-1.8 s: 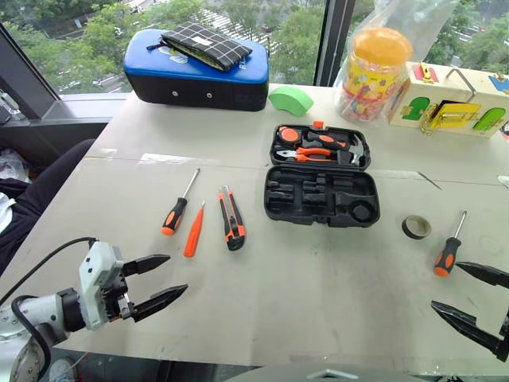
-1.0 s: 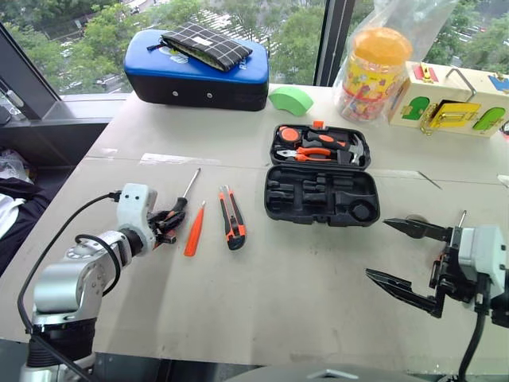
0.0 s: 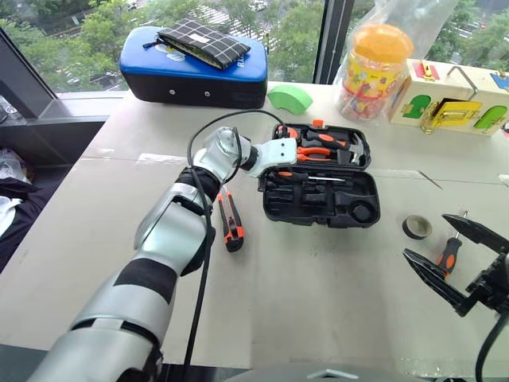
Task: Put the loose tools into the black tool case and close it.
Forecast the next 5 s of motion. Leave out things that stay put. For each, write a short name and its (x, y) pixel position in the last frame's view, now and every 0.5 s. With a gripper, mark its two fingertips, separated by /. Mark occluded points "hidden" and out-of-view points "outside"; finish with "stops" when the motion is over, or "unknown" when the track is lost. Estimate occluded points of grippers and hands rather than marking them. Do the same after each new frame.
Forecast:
black and orange screwdriver: (301, 177) (301, 176) (302, 174) (302, 174) (302, 175) (302, 175) (289, 174) (296, 174) (296, 174) (293, 176) (290, 179)
black and orange screwdriver: (451, 250) (452, 250) (453, 251) (454, 250) (455, 250) (456, 249) (459, 174) (335, 179) (337, 181) (337, 188) (335, 191)
slim orange tester screwdriver: hidden hidden hidden hidden hidden (200, 230) (189, 237) (193, 234) (193, 234) (192, 236) (190, 237)
roll of black tape: (417, 227) (417, 227) (418, 228) (419, 228) (420, 228) (421, 228) (406, 220) (415, 224) (414, 224) (413, 224) (409, 224)
black tool case: (321, 177) (322, 176) (322, 176) (323, 176) (324, 176) (325, 176) (311, 174) (317, 174) (317, 174) (315, 178) (312, 180)
left gripper: (293, 173)/(293, 180) (304, 167)/(304, 173) (314, 160)/(314, 166) (312, 174)/(313, 187) (314, 191)/(317, 218) (317, 208)/(321, 249) (301, 197)/(309, 238) (220, 212)/(234, 249) (216, 214)/(235, 250) (215, 210)/(235, 246) (212, 214)/(233, 248)
right gripper: (442, 215)/(403, 251) (445, 214)/(405, 250) (447, 213)/(406, 249) (451, 221)/(413, 249) (456, 239)/(425, 254) (461, 256)/(437, 259) (469, 186)/(455, 197) (351, 176)/(348, 186) (352, 177)/(350, 188) (345, 168)/(343, 176) (330, 179)/(328, 184)

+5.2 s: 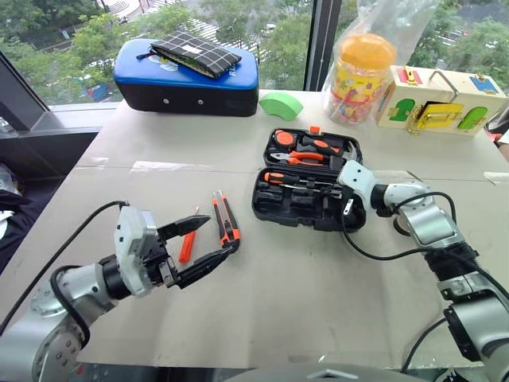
black and orange screwdriver: (289, 180) (296, 178) stops
black and orange screwdriver: (333, 192) (339, 193) (340, 193) stops
slim orange tester screwdriver: (189, 237) (196, 232) (196, 232) (199, 225) (214, 200) (281, 194) (301, 188) stops
orange and black utility knife: (227, 223) (233, 221) stops
roll of black tape: (407, 224) (414, 225) (416, 226) stops
black tool case: (311, 181) (317, 180) stops
left gripper: (211, 217)/(232, 249) (175, 225)/(209, 224) (199, 210)/(241, 209) (185, 227)/(214, 227) (208, 204)/(217, 206) (271, 191)/(274, 200) (288, 184)/(290, 192) (286, 185)/(287, 193) (292, 183)/(293, 191) (301, 179)/(299, 186) (310, 176)/(306, 181)
right gripper: (321, 188)/(321, 193) (324, 195)/(319, 236) (336, 199)/(330, 245) (340, 208)/(334, 257) (350, 207)/(341, 256) (371, 206)/(354, 252) (377, 206)/(356, 251) (384, 208)/(361, 251) (395, 211)/(370, 252) (404, 212)/(377, 252) (413, 213)/(383, 251)

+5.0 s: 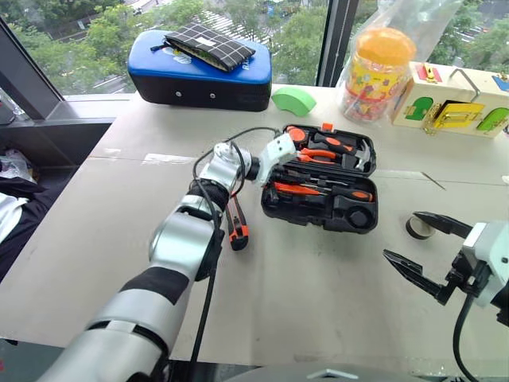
orange and black utility knife: (235, 220) (234, 221) (232, 221) (238, 219) (258, 211) (278, 204) (294, 200) (301, 206) (303, 208) (303, 208) (305, 211)
left gripper: (310, 176)/(306, 181) (301, 181)/(297, 185) (230, 176)/(252, 181) (220, 226)/(251, 224) (244, 213)/(263, 216) (267, 200)/(276, 209) (286, 190)/(285, 205) (294, 199)/(294, 211) (300, 173)/(300, 192) (303, 187)/(302, 196) (307, 197)/(305, 202)
right gripper: (413, 213)/(383, 251) (407, 211)/(379, 249) (394, 211)/(370, 249) (386, 202)/(368, 244) (390, 210)/(369, 250) (394, 218)/(369, 257) (401, 224)/(372, 261) (404, 224)/(374, 261) (408, 226)/(377, 261) (405, 218)/(375, 255) (400, 215)/(371, 251)

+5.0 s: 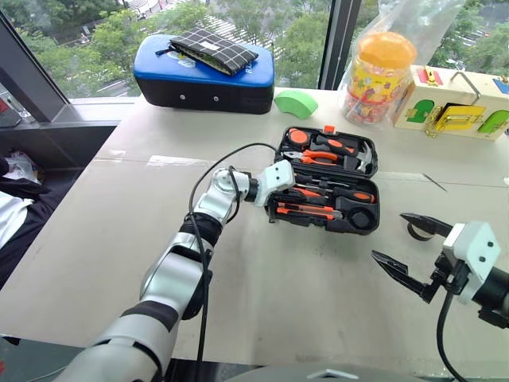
roll of black tape: (422, 228) (419, 228) (418, 226) (380, 211) (341, 197) (354, 210) (360, 211) (363, 213) (364, 215) (364, 217) (359, 216)
left gripper: (307, 197)/(305, 202) (309, 177)/(305, 184) (312, 201)/(315, 242) (286, 207)/(294, 245) (260, 213)/(273, 248) (244, 219)/(260, 252) (249, 220)/(265, 256) (256, 205)/(272, 239) (244, 166)/(267, 183) (248, 153)/(270, 165) (267, 183)/(279, 207)
right gripper: (400, 215)/(371, 251) (419, 201)/(385, 230) (417, 218)/(391, 234) (379, 208)/(361, 221) (342, 199)/(331, 208) (354, 212)/(344, 221) (360, 213)/(350, 222) (365, 203)/(354, 212) (372, 172)/(355, 184) (372, 169)/(358, 180) (369, 184)/(366, 189)

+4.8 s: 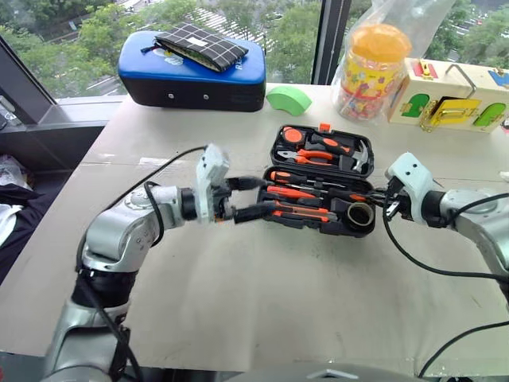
black and orange screwdriver: (296, 179) (297, 180) (297, 180) (296, 180) (292, 193) (290, 198) hidden hidden hidden hidden hidden
black and orange screwdriver: (340, 194) (341, 195) (342, 195) (341, 195) (341, 206) (341, 207) (338, 206) hidden hidden hidden hidden
slim orange tester screwdriver: (292, 193) (293, 192) (293, 192) (292, 194) (291, 208) (289, 215) (284, 214) hidden hidden hidden hidden
orange and black utility knife: (299, 213) (300, 212) (301, 212) (300, 213) (301, 228) (302, 235) (295, 234) hidden hidden hidden hidden
roll of black tape: (360, 215) (358, 218) (358, 221) (357, 222) (361, 233) (363, 233) (357, 231) hidden hidden hidden hidden
black tool case: (319, 181) (320, 181) (321, 181) (319, 182) (318, 190) (316, 187) (312, 200) (310, 217) (307, 209) (305, 196) (303, 192)
left gripper: (267, 183)/(278, 207) (266, 183)/(279, 207) (260, 153)/(282, 164) (267, 142)/(280, 147) (269, 159)/(272, 164) (259, 167)/(261, 172) (244, 185)/(247, 195) (220, 224)/(222, 232) (235, 240)/(236, 244) (268, 223)/(270, 227) (279, 212)/(281, 217)
right gripper: (368, 193)/(365, 198) (371, 170)/(366, 175) (377, 152)/(360, 159) (374, 148)/(362, 155) (368, 154)/(364, 159) (371, 150)/(367, 154) (379, 176)/(369, 184) (379, 249)/(373, 257) (365, 244)/(362, 249) (352, 222)/(350, 227) (342, 223)/(340, 227)

